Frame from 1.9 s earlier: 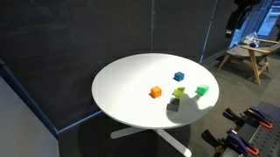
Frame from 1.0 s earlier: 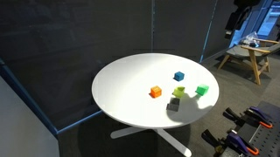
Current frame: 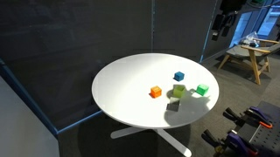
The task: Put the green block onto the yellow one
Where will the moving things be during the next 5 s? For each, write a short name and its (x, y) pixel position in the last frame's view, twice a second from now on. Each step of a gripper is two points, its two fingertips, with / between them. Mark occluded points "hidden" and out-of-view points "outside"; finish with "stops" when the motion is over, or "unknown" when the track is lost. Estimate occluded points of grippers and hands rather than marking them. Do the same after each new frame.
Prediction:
gripper: (224, 37)/(215, 41) (217, 43)/(207, 47) (214, 49)/(205, 53) (217, 52)/(208, 56) (218, 55)/(209, 59) (219, 61)/(209, 65) (215, 64)/(205, 68) (214, 65)/(205, 69) (214, 66)/(204, 70) (210, 70)/(201, 74) (208, 76)/(199, 80)

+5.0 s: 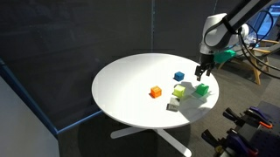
gripper: (208, 76)/(199, 80) (208, 78)/(200, 83) (210, 77)/(201, 82) (212, 78)/(203, 82) (212, 80)/(203, 85) (209, 81)/(201, 86) (207, 82)/(199, 87) (207, 83)/(199, 88) (207, 84)/(199, 89) (206, 86)/(199, 90) (205, 86)/(201, 89)

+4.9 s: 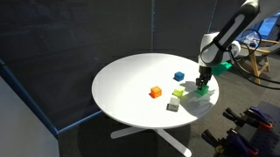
green block: (202, 89) (204, 87) (203, 82) (201, 75) (199, 71) (200, 71) (200, 72) (200, 72) (199, 70) (197, 67) (196, 69)
gripper: (205, 86)/(200, 89) (207, 85)/(202, 88) (207, 79)/(202, 82) (203, 72)/(199, 75) (201, 68)/(197, 71) (203, 69)/(198, 72) (203, 69)/(198, 72) (203, 69)/(198, 72) (202, 68)/(198, 71) (200, 65)/(195, 68) (195, 63)/(191, 66)

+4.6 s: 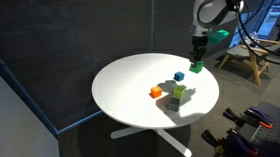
green block: (196, 67) (195, 69) (194, 71) (192, 74) (189, 76) (185, 78) (183, 80) (182, 82) (181, 83) stops
gripper: (199, 64)/(194, 67) (195, 63)/(191, 66) (196, 67)/(192, 71) (194, 71)/(191, 75) (190, 73)/(186, 77) (186, 75)/(182, 78) (185, 77)/(181, 81) (184, 78)/(181, 82) (183, 79)/(179, 82) stops

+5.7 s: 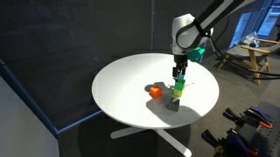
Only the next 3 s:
gripper: (184, 74)/(178, 80) (188, 68)/(181, 74) (196, 63)/(186, 69) (199, 58)/(188, 62) (202, 55)/(190, 58) (205, 49)/(194, 53) (208, 50)/(197, 53)

